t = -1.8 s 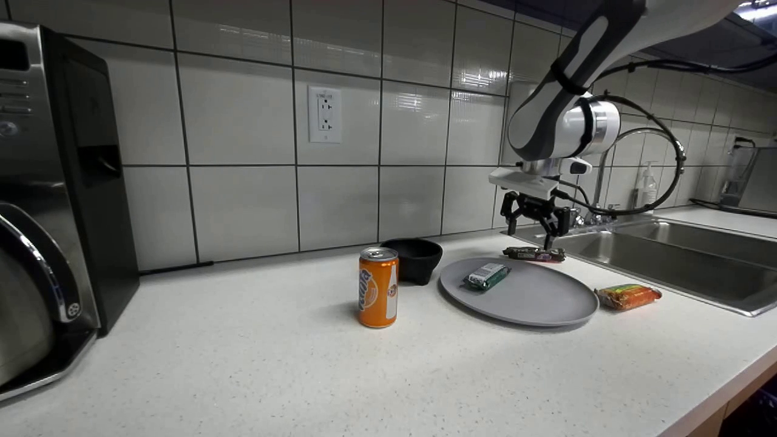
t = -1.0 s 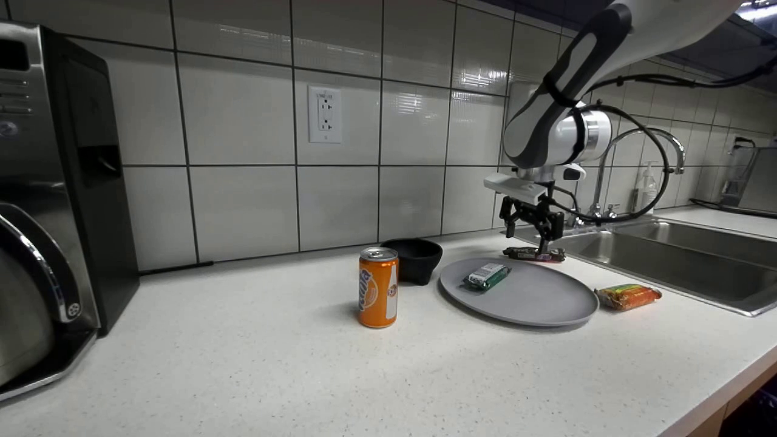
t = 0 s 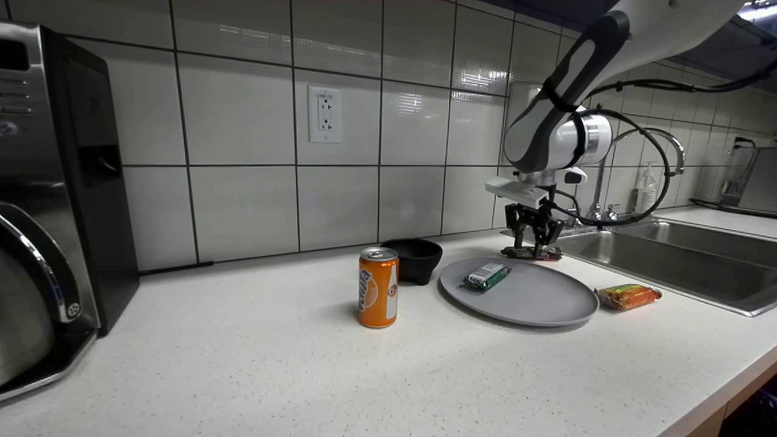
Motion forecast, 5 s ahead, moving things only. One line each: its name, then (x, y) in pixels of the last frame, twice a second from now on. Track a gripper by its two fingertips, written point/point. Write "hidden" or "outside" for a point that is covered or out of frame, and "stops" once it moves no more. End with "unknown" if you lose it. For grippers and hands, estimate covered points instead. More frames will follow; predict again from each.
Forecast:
dark brown candy bar: (532, 252) (525, 252) (518, 248) (517, 248) (521, 250) (524, 252) (525, 261) (523, 272) (521, 280) stops
gripper: (538, 257)/(518, 248) (530, 255)/(522, 251) (523, 252)/(517, 249) (516, 244)/(510, 242) (520, 241)/(514, 239) (528, 250)/(521, 248) (530, 261)/(523, 260) (528, 273)/(520, 272) (533, 278)/(511, 274) (544, 266)/(498, 258) (561, 260)/(514, 250)

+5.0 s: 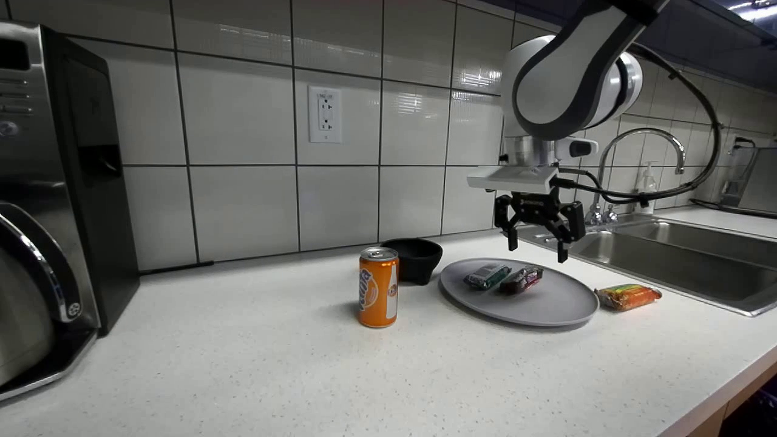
gripper: (561, 260)/(514, 250) (589, 262)/(541, 250) (617, 267)/(568, 251) (649, 279)/(598, 259) (669, 294)/(615, 273) (670, 298)/(617, 276) (668, 303)/(614, 280) (662, 303)/(610, 281) (654, 302)/(603, 281) (637, 302)/(608, 290) (633, 300)/(610, 290)

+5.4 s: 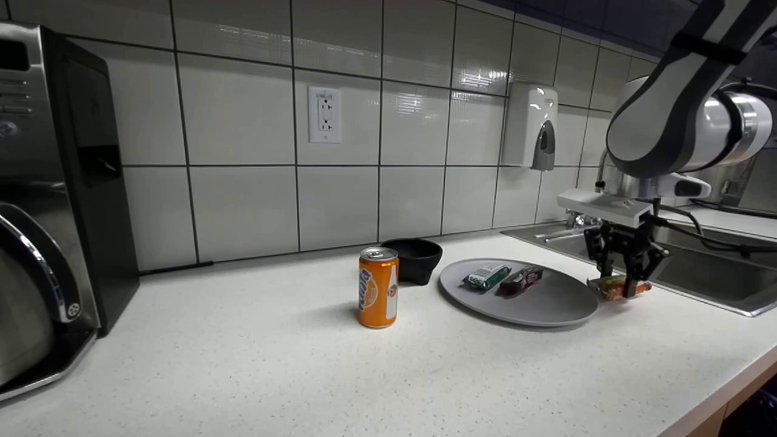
orange snack packet: (619, 288) (606, 274) (589, 265) (569, 270) (556, 277) (553, 286) (556, 298) stops
gripper: (628, 296)/(606, 286) (618, 283)/(596, 274) (601, 271)/(579, 262) (579, 276)/(557, 268) (565, 284)/(542, 276) (565, 293)/(541, 285) (574, 289)/(525, 273) (568, 281)/(517, 265) (570, 272)/(514, 259) (582, 262)/(520, 254) (584, 247)/(520, 243)

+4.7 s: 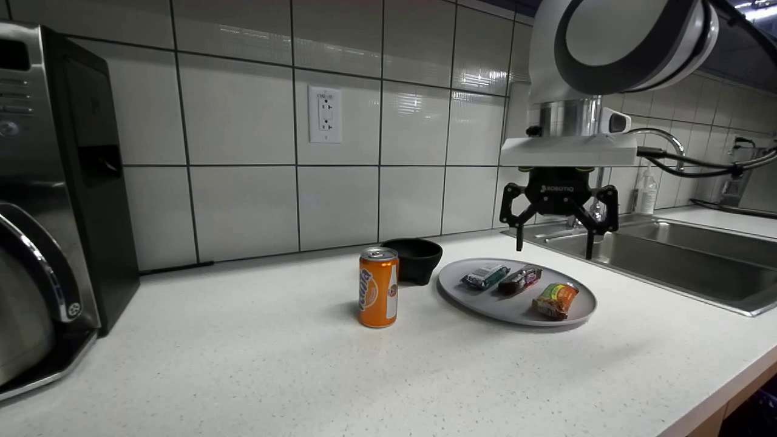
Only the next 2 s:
gripper: (584, 257)/(521, 251) (582, 245)/(519, 241) (575, 239)/(514, 235) (571, 232)/(515, 227) (584, 232)/(532, 230)

